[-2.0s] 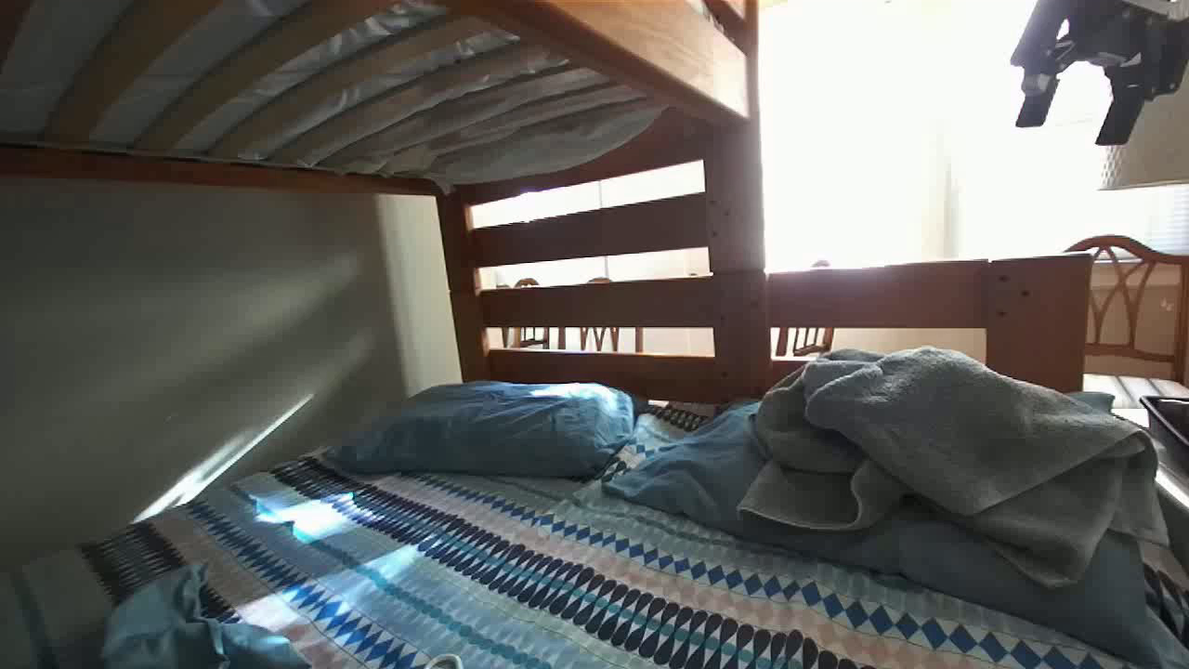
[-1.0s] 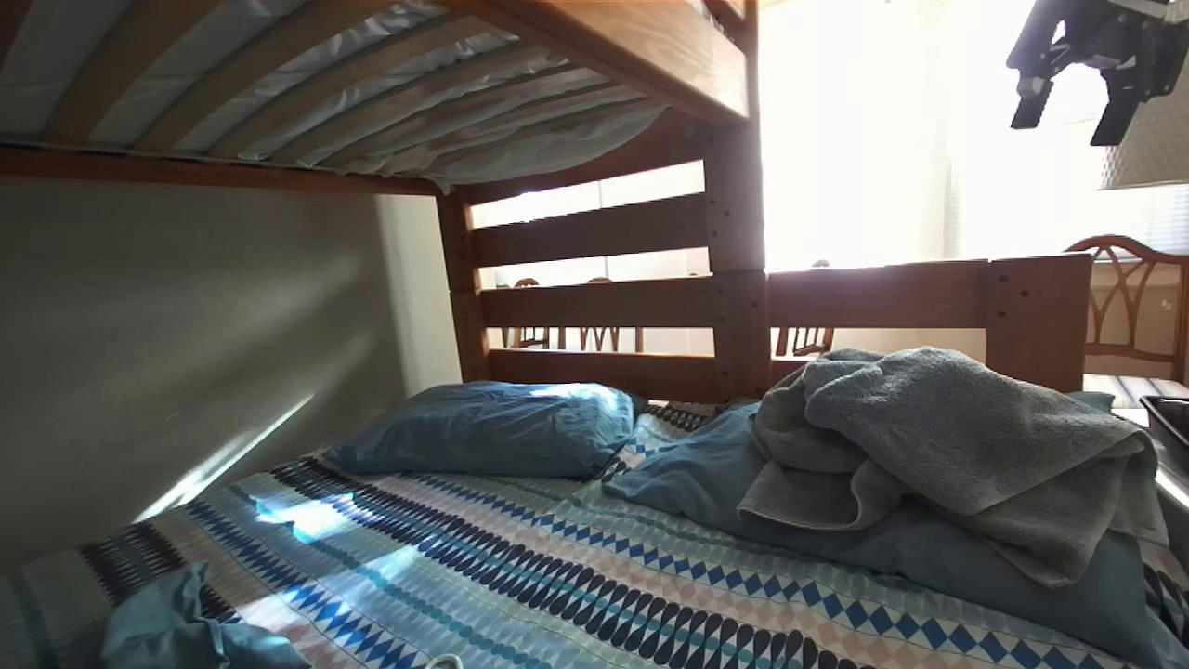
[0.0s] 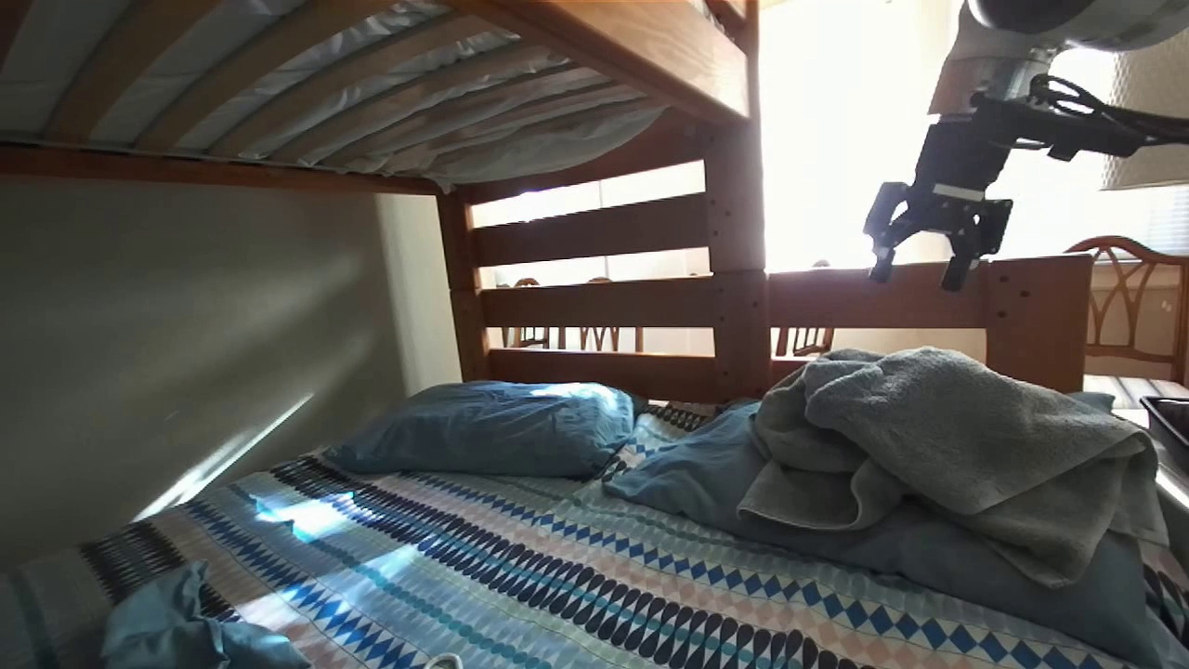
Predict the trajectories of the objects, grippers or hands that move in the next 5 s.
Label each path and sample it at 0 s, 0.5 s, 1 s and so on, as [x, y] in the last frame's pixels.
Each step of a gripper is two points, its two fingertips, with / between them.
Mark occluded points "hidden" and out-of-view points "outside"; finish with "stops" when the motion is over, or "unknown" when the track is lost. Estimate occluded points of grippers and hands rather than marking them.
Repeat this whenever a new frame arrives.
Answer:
gripper: [947, 289]/[880, 282] [927, 300]/[861, 292] [927, 322]/[862, 326] [857, 390]/[799, 398] [833, 427]/[781, 439] [843, 471]/[795, 489] [836, 485]/[793, 506] [853, 486]/[812, 513] [831, 497]/[798, 538] [843, 493]/[825, 549] [838, 496]/[823, 550]

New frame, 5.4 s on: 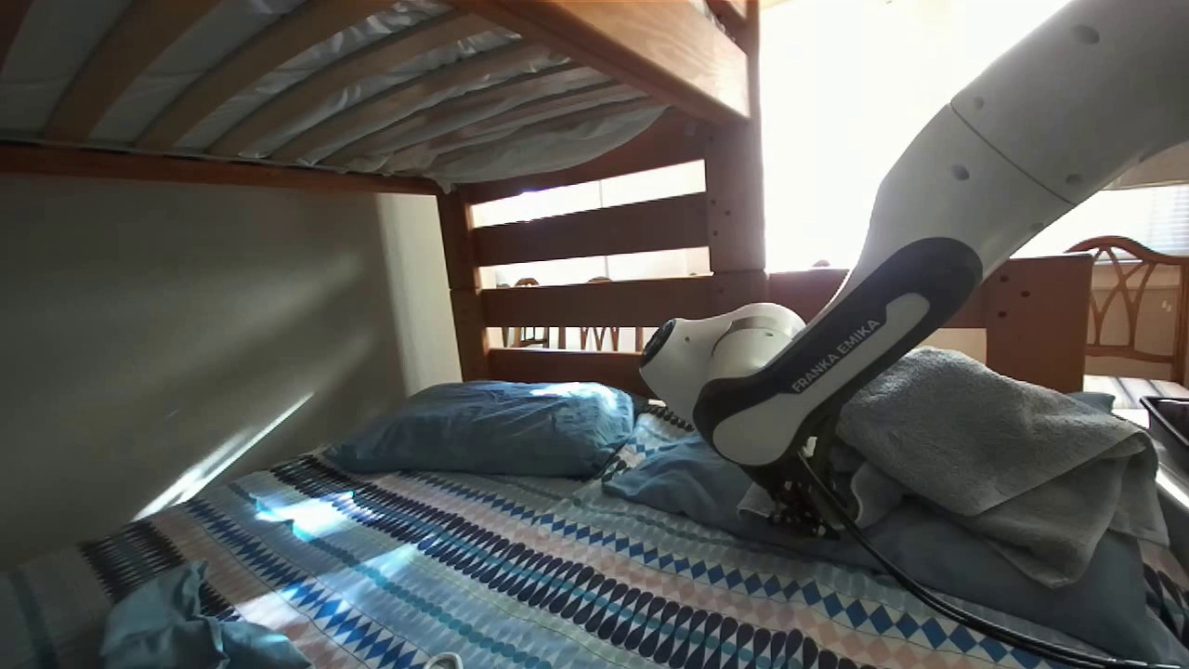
grey towel: [948, 455] [948, 455] [948, 456] [936, 464] [919, 479] [902, 492] [886, 505] [869, 518] [861, 526] [856, 532] [847, 537]
gripper: [837, 504]/[829, 534] [836, 517]/[836, 519] [807, 525]/[807, 526] [734, 494]/[734, 495] [699, 490]/[699, 491] [702, 489]/[702, 489] [680, 492]/[681, 493] [595, 518]/[595, 519] [553, 547]/[553, 548] [559, 543]/[560, 544] [603, 477]/[607, 499]

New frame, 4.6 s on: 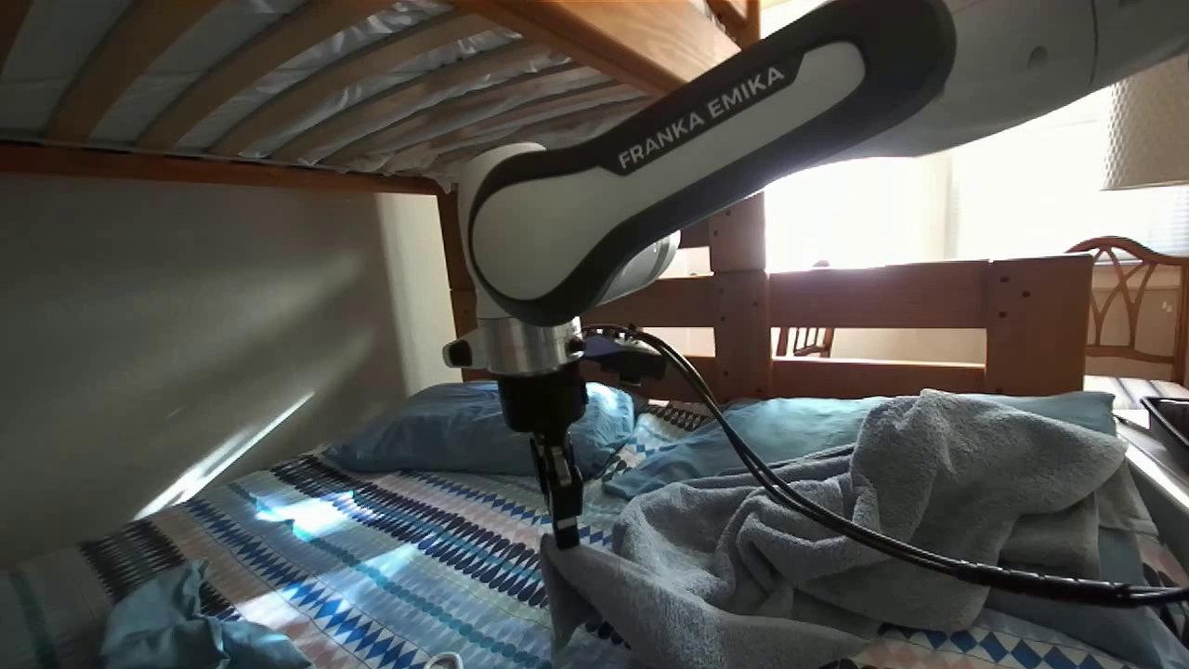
gripper: [564, 536]/[565, 541] [619, 461]/[622, 488] [693, 419]/[679, 457] [737, 414]/[703, 450] [746, 425]/[711, 462] [798, 403]/[758, 437] [850, 399]/[798, 428] [859, 409]/[802, 435] [838, 428]/[794, 458] [839, 430]/[816, 464] [832, 429]/[822, 465]

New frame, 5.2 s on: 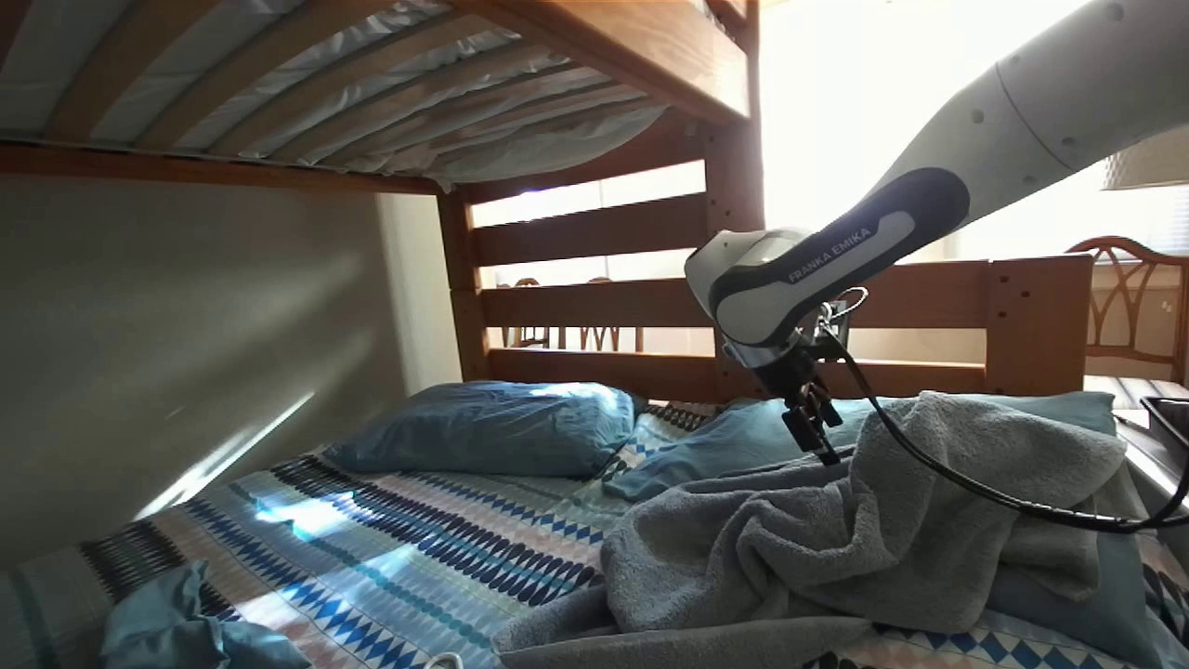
grey towel: [845, 537] [845, 537] [845, 537] [845, 537] [844, 534] [816, 517] [803, 508] [794, 502] [768, 507] [746, 513] [745, 520]
gripper: [836, 424]/[832, 461] [854, 416]/[850, 451] [837, 427]/[835, 459] [839, 450]/[838, 466] [842, 449]/[842, 450] [835, 360]/[834, 362] [842, 308]/[841, 309] [816, 317]/[815, 319] [750, 313]/[749, 314] [728, 321]/[724, 329] [767, 326]/[749, 353]

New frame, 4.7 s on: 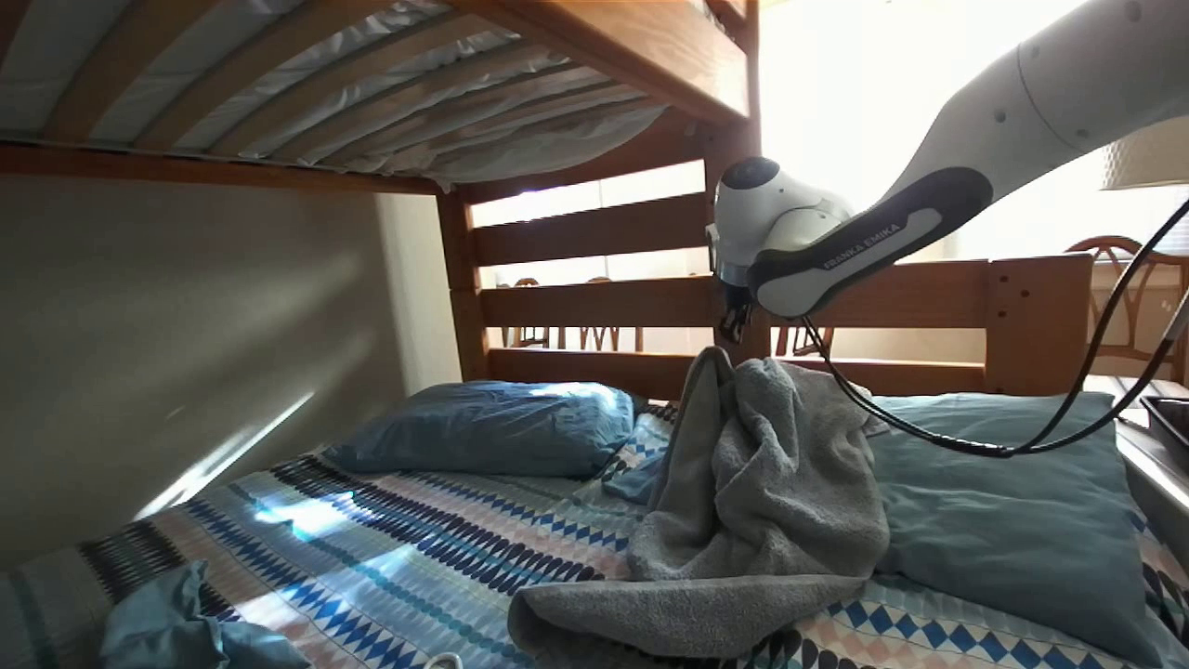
grey towel: [745, 518] [745, 522] [745, 522] [745, 524] [746, 524] [749, 524] [764, 520] [791, 518] [807, 542] [814, 552] [814, 552]
gripper: [743, 322]/[733, 339] [779, 340]/[752, 373] [800, 364]/[759, 389] [798, 386]/[765, 400] [791, 403]/[781, 407] [811, 401]/[806, 404] [858, 369]/[853, 373] [894, 333]/[888, 337] [907, 317]/[878, 339] [901, 332]/[839, 376] [885, 397]/[829, 439]

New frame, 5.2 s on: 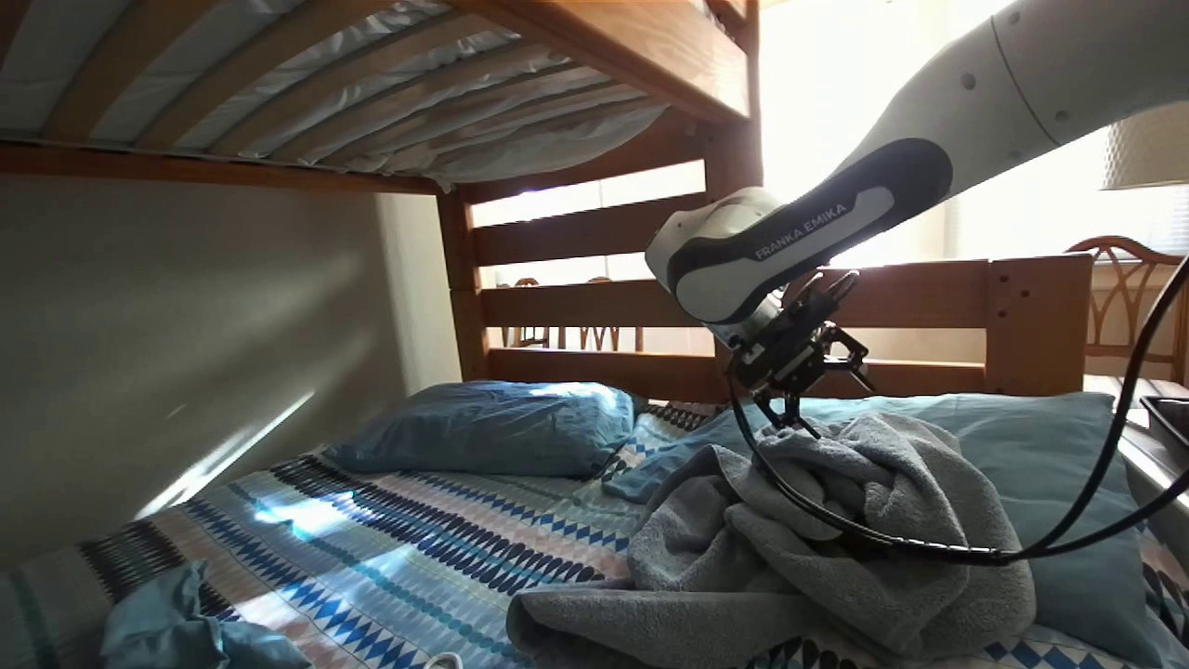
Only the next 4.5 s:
gripper: [870, 390]/[819, 433] [813, 348]/[769, 387] [808, 377]/[761, 408] [813, 416]/[775, 437] [799, 426]/[789, 431] [818, 366]/[815, 367] [854, 333]/[848, 335] [852, 327]/[852, 327] [817, 330]/[798, 335] [785, 351]/[738, 353]

